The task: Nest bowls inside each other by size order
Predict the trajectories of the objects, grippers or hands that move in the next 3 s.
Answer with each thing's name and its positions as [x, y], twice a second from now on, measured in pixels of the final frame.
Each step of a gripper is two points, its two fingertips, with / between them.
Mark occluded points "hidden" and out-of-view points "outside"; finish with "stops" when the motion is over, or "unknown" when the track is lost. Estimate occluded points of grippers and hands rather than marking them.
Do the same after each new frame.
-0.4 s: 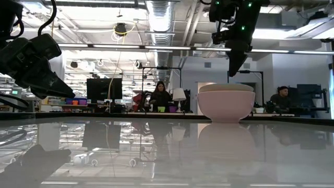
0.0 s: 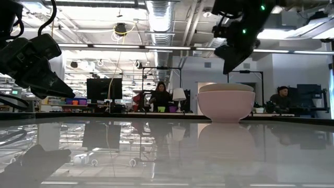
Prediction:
right gripper: [224, 74]/[214, 52] [219, 69]/[214, 46] [214, 64]/[213, 39] [259, 43]/[245, 27] [282, 65]/[269, 41] [284, 73]/[272, 48] [284, 75]/[272, 51]

